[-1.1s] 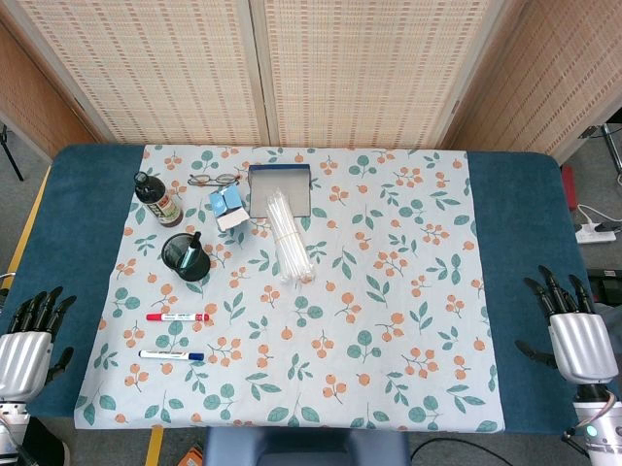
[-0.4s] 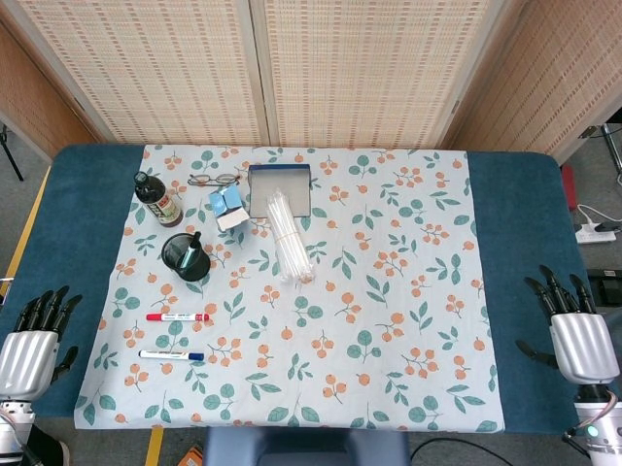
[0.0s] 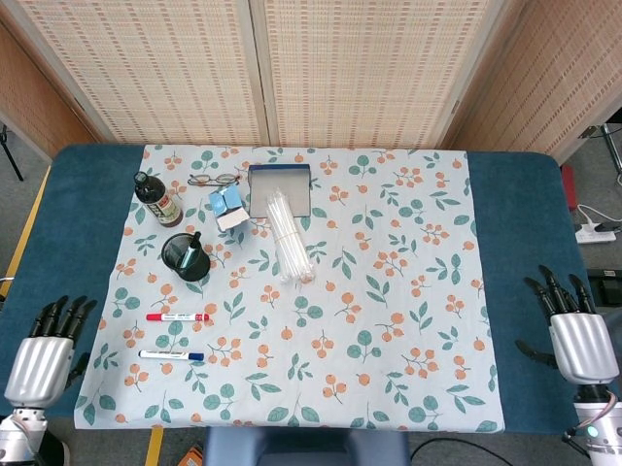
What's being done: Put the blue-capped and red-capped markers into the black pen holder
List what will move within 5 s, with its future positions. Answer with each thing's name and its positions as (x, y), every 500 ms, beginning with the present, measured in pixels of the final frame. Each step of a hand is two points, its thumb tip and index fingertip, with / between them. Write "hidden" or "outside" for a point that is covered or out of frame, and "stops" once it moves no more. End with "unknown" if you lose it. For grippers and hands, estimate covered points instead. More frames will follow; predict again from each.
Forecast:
blue-capped marker: (171, 355) (171, 355) (171, 355) (166, 359) (152, 350) (142, 328) (162, 274) (176, 238) (177, 247) (191, 250) (191, 250)
left robot hand: (87, 353)/(95, 301) (168, 382)/(185, 342) (190, 366)/(200, 340) (180, 365)/(188, 340) (165, 356)/(172, 334) (152, 333)/(157, 317) (165, 279)/(163, 263) (174, 237)/(169, 218) (172, 245)/(165, 224) (174, 255)/(175, 216) (153, 291)/(157, 267)
right robot hand: (516, 342)/(525, 279) (520, 340)/(530, 277) (521, 339)/(532, 278) (522, 339)/(531, 282) (524, 338)/(533, 283) (526, 337)/(537, 283) stops

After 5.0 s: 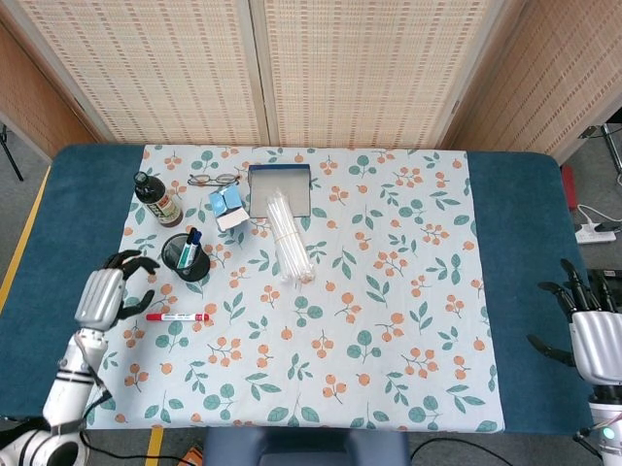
red-capped marker: (178, 317) (178, 317) (178, 314) (179, 308) (177, 312) (169, 312) (166, 288) (179, 258) (185, 253) (192, 254) (192, 254)
left robot hand: (153, 291)/(157, 267) (150, 351)/(155, 320) (174, 342)/(181, 309) (190, 332)/(198, 302) (193, 325)/(200, 303) (185, 317)/(189, 303) (175, 296)/(178, 283) (185, 260)/(186, 245) (191, 257)/(190, 235) (168, 280)/(169, 227) (66, 307)/(70, 260)
right robot hand: (528, 336)/(538, 284) (531, 336)/(541, 288) (531, 335)/(541, 291) (530, 335)/(541, 294) (530, 336)/(540, 296) (532, 335)/(542, 298) (533, 334)/(544, 299) (533, 333)/(544, 298) (531, 334)/(542, 298) (529, 336)/(538, 299) (522, 338)/(531, 298)

